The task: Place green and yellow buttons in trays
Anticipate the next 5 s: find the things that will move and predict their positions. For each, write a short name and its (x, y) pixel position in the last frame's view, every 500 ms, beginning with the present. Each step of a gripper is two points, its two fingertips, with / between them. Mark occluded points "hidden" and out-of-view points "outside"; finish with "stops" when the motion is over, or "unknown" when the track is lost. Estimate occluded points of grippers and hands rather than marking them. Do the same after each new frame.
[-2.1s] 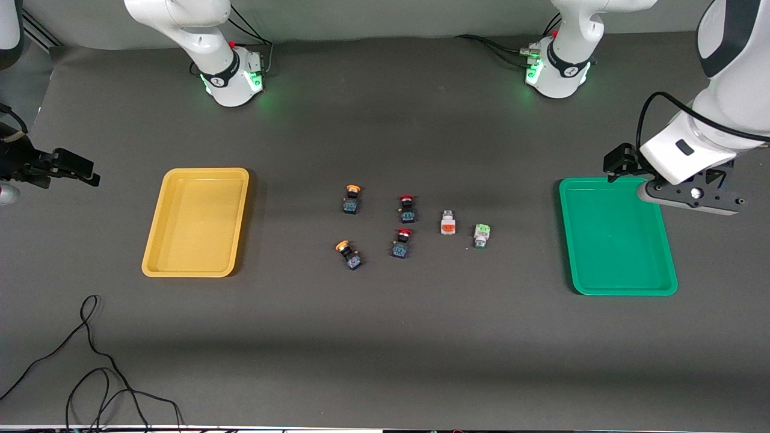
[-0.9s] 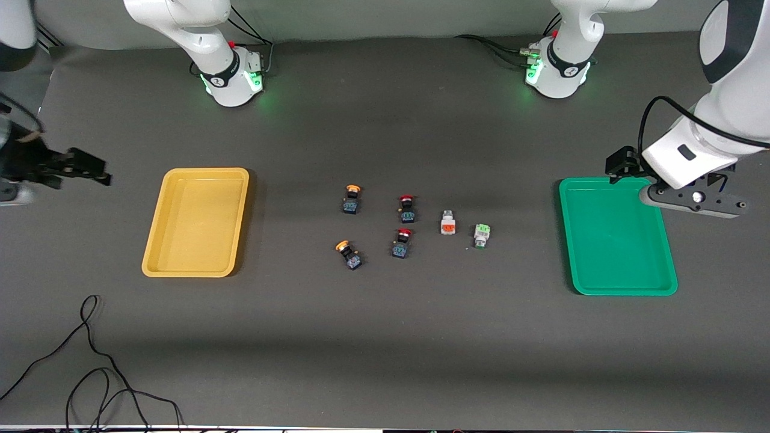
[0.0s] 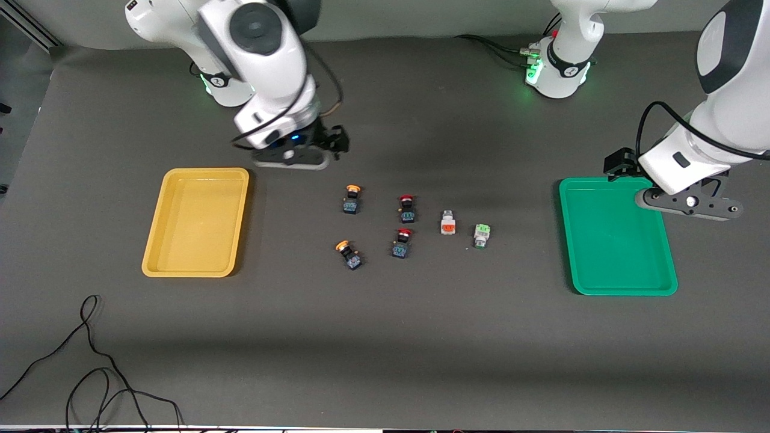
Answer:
yellow-capped black button: (351, 198) (351, 198) (351, 198) (351, 198) (350, 198) (323, 189) (201, 214) (160, 221) (174, 230) stops
white and green button: (481, 235) (481, 235) hidden hidden hidden hidden hidden (639, 216) (683, 223) (671, 226) (656, 227)
robot's left gripper: (612, 178)/(662, 185) (580, 182)/(626, 188) (506, 211)/(545, 218) (465, 236)/(497, 243) (466, 231)/(491, 237) (474, 234)/(488, 238) (531, 214)/(548, 216) (636, 211)/(656, 212) (677, 217)/(696, 217) (658, 224)/(675, 224) (632, 227)/(646, 226)
robot's right gripper: (293, 155)/(334, 157) (311, 175)/(347, 176) (330, 197)/(361, 198) (335, 202)/(361, 202) (343, 205)/(356, 205) (309, 195)/(324, 196) (187, 216)/(203, 214) (157, 221)/(170, 217) (166, 231)/(179, 228) (151, 245)/(181, 234) (143, 265)/(179, 250)

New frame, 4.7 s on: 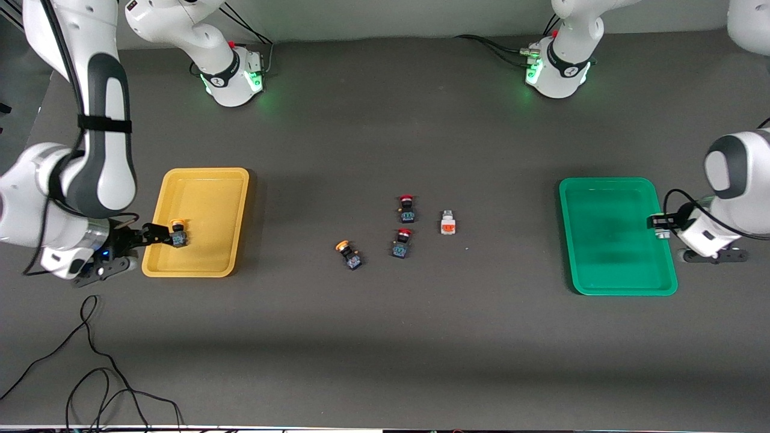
yellow-capped black button: (349, 254) hidden hidden hidden hidden hidden (315, 237) (248, 229) (190, 222) (197, 219) (214, 223)
white and green button: (662, 227) (652, 227) (643, 226) (635, 226) stops
robot's left gripper: (650, 225)/(665, 224) (627, 226)/(640, 226) (624, 227)/(652, 227) (645, 216)/(683, 218) (629, 202)/(672, 204) (508, 209)/(548, 207) (443, 218)/(477, 215) (429, 222)/(459, 222) (433, 221)/(462, 221) (442, 223)/(455, 223) (463, 224)/(478, 223)
robot's right gripper: (138, 253)/(170, 241) (183, 269)/(220, 251) (305, 275)/(338, 259) (333, 280)/(364, 266) (339, 272)/(366, 261) (344, 272)/(357, 267) (322, 262)/(337, 257) (243, 250)/(260, 247) (176, 232)/(192, 229) (193, 230)/(206, 229) (206, 233)/(219, 231)

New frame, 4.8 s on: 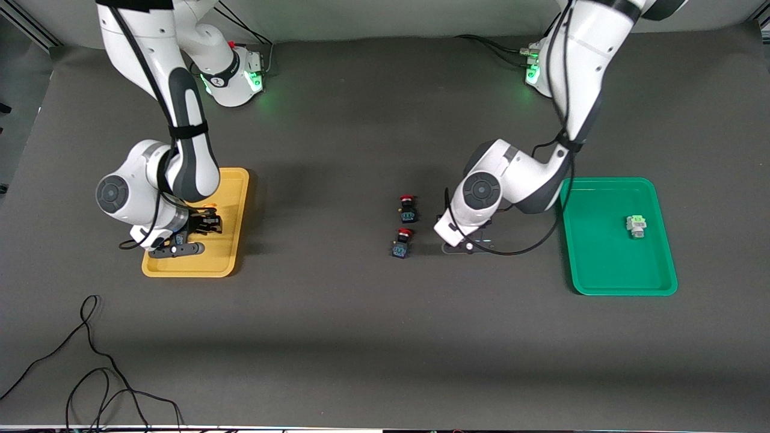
white and orange button: hidden hidden hidden (635, 230) (609, 231) (590, 223) stops
robot's left gripper: (453, 226)/(467, 226) (517, 204)/(535, 203) (625, 214)/(645, 215) (620, 230)/(638, 232) (597, 231)/(613, 233) (582, 222)/(597, 223) (579, 221)/(596, 223) (586, 223)/(621, 226) (632, 187)/(680, 191) (639, 188)/(691, 194) (631, 189)/(682, 197)
robot's right gripper: (206, 232)/(218, 230) (201, 237)/(228, 233) (181, 234)/(215, 228) (151, 220)/(192, 212) (125, 201)/(169, 194) (82, 189)/(124, 185) (68, 185)/(111, 183) (63, 184)/(107, 183) (58, 183)/(102, 182) stops

